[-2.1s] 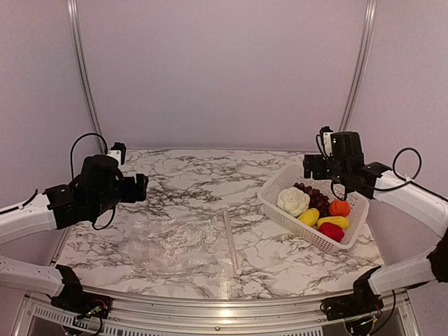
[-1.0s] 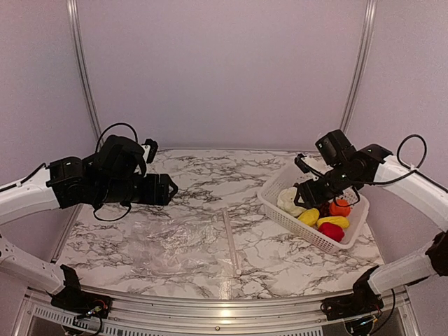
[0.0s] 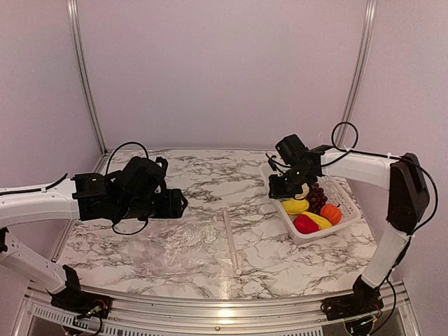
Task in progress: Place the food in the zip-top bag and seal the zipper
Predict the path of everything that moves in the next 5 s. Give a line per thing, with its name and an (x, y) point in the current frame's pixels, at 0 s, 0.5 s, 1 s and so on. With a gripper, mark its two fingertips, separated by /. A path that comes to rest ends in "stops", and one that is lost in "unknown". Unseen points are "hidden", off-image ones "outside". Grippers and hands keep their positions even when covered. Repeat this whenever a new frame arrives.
clear zip-top bag: (183, 245) (183, 245) (183, 245) (181, 245) (172, 247) (168, 247) (168, 247) (168, 247) (168, 247) (168, 247) (169, 243)
robot's left gripper: (165, 204)/(187, 203) (173, 219)/(198, 220) (152, 235)/(173, 234) (151, 248)/(170, 248) (161, 250)/(177, 250) (164, 247)/(180, 247) (202, 216)/(221, 215) (197, 231)/(211, 233) (202, 233)/(216, 235) (206, 237)/(217, 239) (209, 228)/(209, 228)
robot's right gripper: (269, 196)/(274, 196) (254, 186)/(265, 186) (233, 227)/(239, 226) (230, 238)/(238, 236) (218, 238)/(225, 237) (214, 235)/(220, 235) (239, 197)/(251, 197) (249, 204)/(261, 204) (255, 204)/(267, 204) stops

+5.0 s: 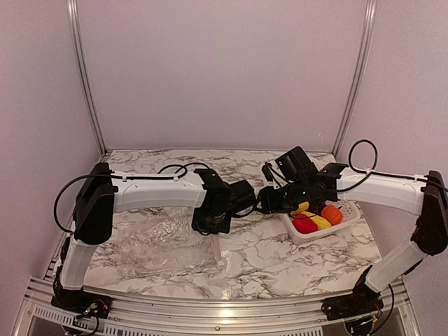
clear zip-top bag: (169, 243) (174, 226) (177, 221) (185, 210) (197, 184) (204, 167) (212, 166) (217, 169) (193, 163) (164, 163) (169, 182)
robot's left gripper: (209, 228)/(209, 228) (208, 200)/(208, 200) (210, 196)/(210, 196) (208, 188)/(208, 188) (201, 178)/(218, 176) (208, 167)/(226, 163) (196, 158)/(196, 158) (195, 162)/(195, 162) (193, 163)/(193, 163) (139, 141)/(139, 141) (176, 168)/(176, 168)
robot's right gripper: (254, 207)/(266, 207) (217, 198)/(229, 199) (212, 192)/(221, 192) (223, 195)/(223, 195) (228, 168)/(228, 168) (221, 154)/(221, 154) (235, 163)/(235, 163) (239, 158)/(242, 158) (224, 151)/(234, 153) (285, 152)/(294, 155) (293, 174)/(304, 175)

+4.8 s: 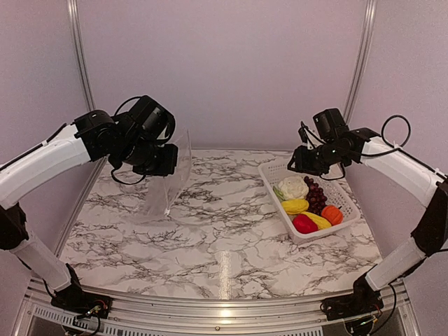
clear zip-top bag: (166, 180) (173, 186) (176, 191) (175, 193) (175, 194) (187, 188) (202, 179) (216, 173) (225, 171) (220, 174) (225, 175)
small orange pumpkin: (331, 215) (331, 215) (331, 215) (331, 215) (333, 216) (310, 190) (278, 154) (256, 136) (247, 138) (245, 146) (242, 151)
robot's left gripper: (172, 167)/(172, 167) (180, 172)/(180, 172) (183, 180)/(183, 180) (182, 183)/(182, 183) (183, 183)/(183, 183) (185, 183)/(185, 183) (208, 173)/(208, 173) (230, 153)/(230, 153) (233, 152)/(233, 152) stops
robot's right gripper: (288, 167)/(299, 169) (310, 196)/(323, 194) (318, 214)/(333, 208) (321, 212)/(337, 203) (324, 216)/(336, 209) (317, 197)/(328, 193) (276, 137)/(286, 141) (257, 122)/(261, 130) (249, 125)/(253, 133) (251, 136)/(258, 143) (235, 142)/(245, 147)

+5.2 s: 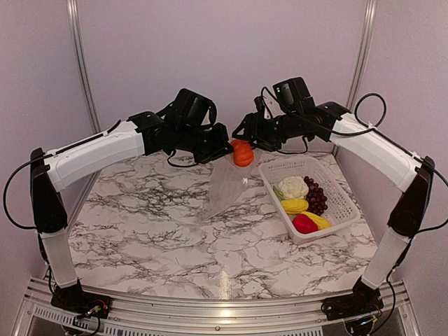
clear zip-top bag: (229, 174) (223, 177) (227, 173) (225, 169) (212, 165) (202, 166) (202, 168) (202, 169) (212, 168) (218, 172) (218, 175)
small orange pumpkin: (241, 153) (214, 195) (216, 197) (216, 194) (209, 196) (202, 203) (196, 203) (193, 203) (203, 200) stops
robot's left gripper: (232, 150)/(232, 150) (227, 153)/(227, 153) (217, 153)/(221, 151) (207, 153)/(207, 153) (188, 147)/(188, 147) (168, 145)/(168, 145) (186, 158)/(186, 158) (204, 149)/(204, 149) (210, 148)/(210, 148) (211, 160)/(211, 160) (209, 166)/(209, 166)
robot's right gripper: (233, 136)/(247, 143) (241, 129)/(255, 136) (246, 155)/(246, 155) (242, 150)/(242, 150) (240, 136)/(243, 137) (254, 140)/(266, 145) (281, 169)/(294, 172) (282, 169)/(295, 172) (284, 170)/(297, 173) (287, 194)/(302, 195) (290, 218)/(309, 216)

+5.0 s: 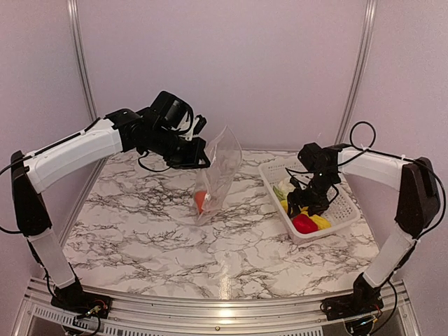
small orange pumpkin: (204, 201) (204, 201) (204, 201) (204, 201) (205, 201) (212, 202) stops
red bell pepper: (305, 224) (304, 225) (299, 213) (279, 141) (249, 108) (231, 121) (234, 133) (232, 140) (221, 184) (220, 191) (221, 191)
robot's left gripper: (209, 166)/(209, 166) (212, 160)/(212, 160) (212, 156)/(212, 156) (216, 154)/(216, 154) (221, 153)/(221, 153) (222, 149)/(222, 149) (222, 149)/(222, 149) (220, 148)/(220, 148) (220, 150)/(220, 150) (220, 151)/(220, 151) (206, 158)/(232, 147)
robot's right gripper: (289, 216)/(308, 214) (292, 228)/(312, 225) (294, 214)/(308, 212) (274, 140)/(286, 144) (247, 107)/(255, 114) (225, 122)/(233, 128) (230, 134)/(241, 138) (224, 141)/(239, 143) (224, 134)/(244, 137) (237, 143)/(252, 145) (241, 150)/(241, 150)

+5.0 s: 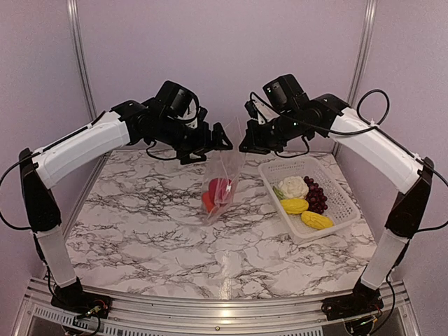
clear zip-top bag: (223, 172) (226, 168) (225, 167) (226, 167) (226, 165) (225, 164) (210, 148) (190, 152) (172, 158) (183, 169) (186, 173)
small orange pumpkin: (211, 202) (220, 202) (223, 201) (226, 201) (229, 200) (227, 197) (204, 182) (184, 186) (160, 188) (181, 195) (182, 195)
red bell pepper: (221, 191) (226, 195) (227, 195) (228, 195) (229, 202) (227, 201) (203, 185) (181, 190) (156, 193) (177, 205) (178, 207)
robot's left gripper: (206, 159)/(231, 147) (165, 122)/(193, 111) (205, 126)/(216, 122) (224, 148)/(226, 147) (201, 136)/(219, 130) (217, 155)/(221, 154) (194, 125)/(194, 125) (169, 126)/(169, 126) (162, 137)/(162, 137) (170, 147)/(170, 147) (176, 155)/(176, 155)
robot's right gripper: (240, 149)/(240, 149) (237, 142)/(237, 142) (233, 139)/(233, 139) (232, 137)/(232, 137) (232, 136)/(232, 136) (232, 138)/(232, 138) (239, 126)/(239, 126) (217, 132)/(224, 137) (258, 136)/(270, 139) (283, 182)/(296, 177) (290, 201)/(303, 193)

